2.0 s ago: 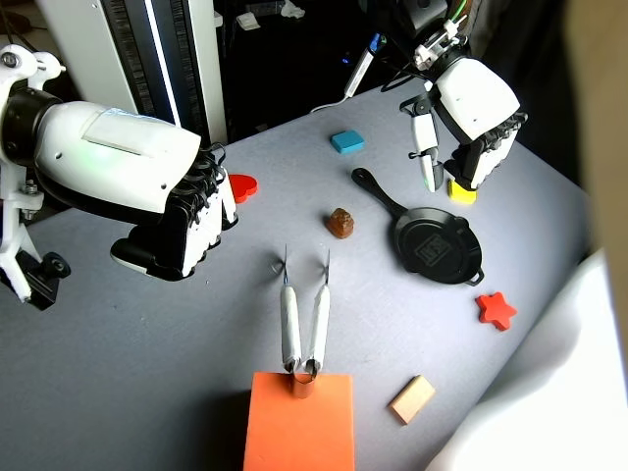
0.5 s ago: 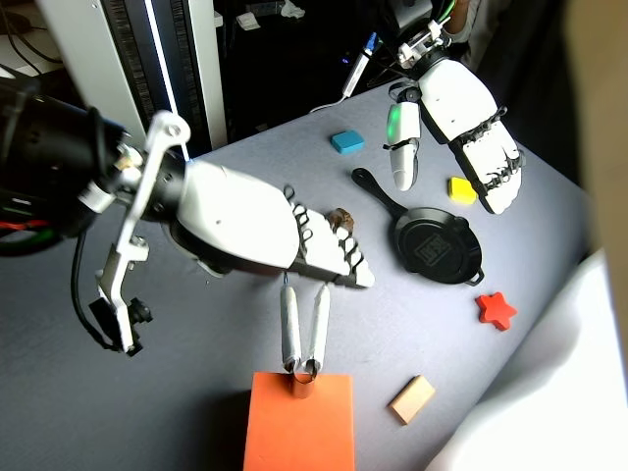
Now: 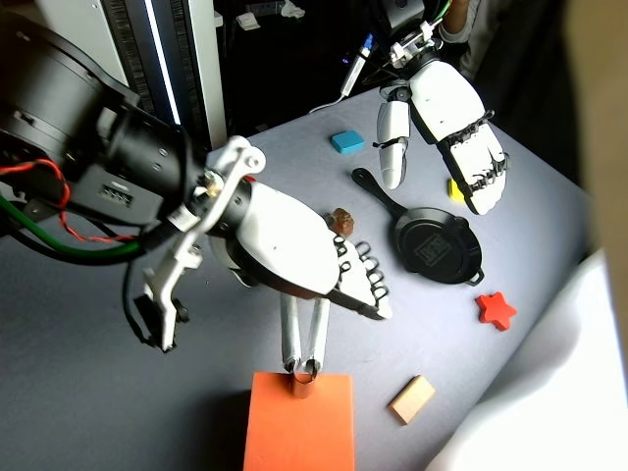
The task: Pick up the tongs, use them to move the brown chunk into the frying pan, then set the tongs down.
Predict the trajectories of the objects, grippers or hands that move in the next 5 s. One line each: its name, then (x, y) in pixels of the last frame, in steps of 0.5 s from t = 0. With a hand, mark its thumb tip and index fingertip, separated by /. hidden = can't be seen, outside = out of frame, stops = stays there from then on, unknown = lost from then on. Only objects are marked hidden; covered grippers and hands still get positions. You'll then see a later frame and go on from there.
white-handled metal tongs: (305, 324) (305, 324) (305, 324) (305, 324) (305, 324) (302, 323) (299, 311) (297, 279) (287, 248) (272, 231) (263, 228)
orange box: (299, 425) (299, 425) (299, 425) (299, 425) (299, 425) (297, 426) (280, 430) stops
left robot hand: (267, 283)/(367, 285) (276, 308)/(363, 325) (279, 320)/(366, 337) (282, 327)/(371, 345) (283, 327)/(369, 344) (283, 329)/(341, 340) (281, 317)/(326, 326) (276, 288)/(324, 298) (265, 261)/(314, 268) (253, 244)/(300, 252) (246, 237)/(291, 247)
right robot hand: (391, 187)/(478, 213) (392, 186)/(480, 212) (394, 186)/(481, 209) (391, 184)/(477, 209) (391, 184)/(475, 208) (389, 184)/(472, 207) (395, 183)/(478, 204) (398, 182)/(481, 202) (400, 181)/(484, 199) (404, 180)/(488, 196) (407, 180)/(491, 194)

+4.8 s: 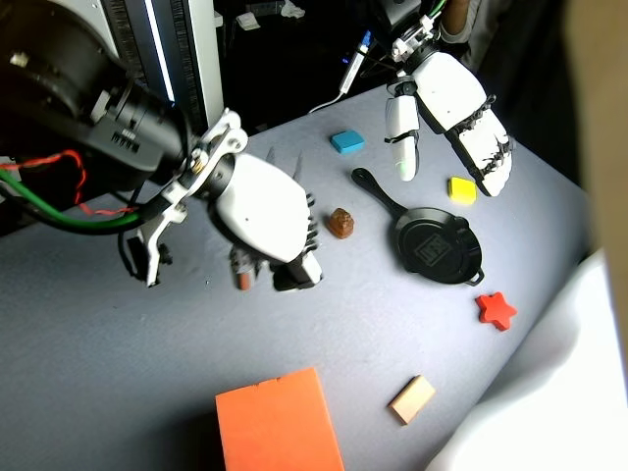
white-handled metal tongs: (263, 222) (264, 236) (284, 240) (282, 229) (288, 220) (294, 225) (298, 235) (300, 236) (301, 230) stops
left robot hand: (245, 234)/(291, 242) (246, 242)/(290, 254) (260, 244)/(318, 260) (262, 234)/(311, 257) (270, 226)/(312, 256) (277, 231)/(318, 262) (281, 239)/(324, 273) (285, 239)/(327, 276) (285, 233)/(327, 269) (282, 232)/(323, 267) (282, 235)/(321, 269)
right robot hand: (406, 180)/(491, 194) (407, 180)/(491, 194) (407, 180)/(491, 194) (407, 180)/(491, 194) (411, 179)/(495, 192) (431, 171)/(516, 179) (440, 167)/(523, 173) (433, 167)/(513, 174) (429, 165)/(506, 173) stops

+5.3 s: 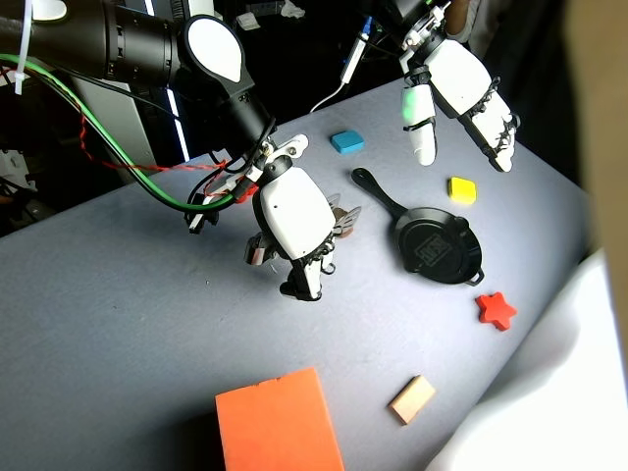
white-handled metal tongs: (298, 233) (297, 236) (299, 233) (300, 229) (300, 227) (317, 230) (364, 233) (390, 231) (386, 243) stops
brown chunk: (339, 223) (339, 222) (342, 225) (346, 228) (347, 232) (368, 239) (413, 238) (426, 226) (418, 235) (420, 236) (419, 241)
left robot hand: (285, 235)/(323, 269) (283, 235)/(316, 269) (284, 232)/(314, 262) (285, 229)/(312, 256) (285, 226)/(309, 251) (300, 228)/(326, 257) (346, 232)/(374, 263) (380, 233)/(402, 263) (377, 244)/(401, 273) (378, 244)/(407, 276) (379, 244)/(417, 278)

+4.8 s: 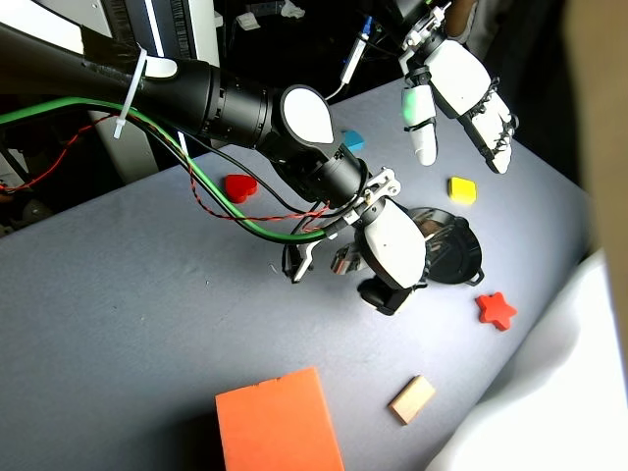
white-handled metal tongs: (389, 243) (392, 243) (395, 238) (398, 233) (401, 228) (327, 245) (292, 261) (286, 273) (290, 279) (285, 275) (281, 272)
left robot hand: (378, 244)/(413, 278) (381, 243)/(422, 280) (382, 239)/(428, 275) (384, 235)/(434, 270) (386, 231)/(440, 265) (304, 249)/(375, 276) (278, 262)/(333, 287) (264, 277)/(325, 299) (241, 287)/(322, 302) (178, 297)/(265, 288) (115, 306)/(208, 275)
right robot hand: (427, 164)/(498, 173) (427, 165)/(496, 174) (427, 165)/(497, 173) (427, 164)/(497, 173) (427, 164)/(498, 173) (428, 164)/(496, 174) (398, 165)/(475, 183) (335, 156)/(411, 187) (317, 152)/(391, 184) (324, 150)/(383, 170) (330, 148)/(375, 155)

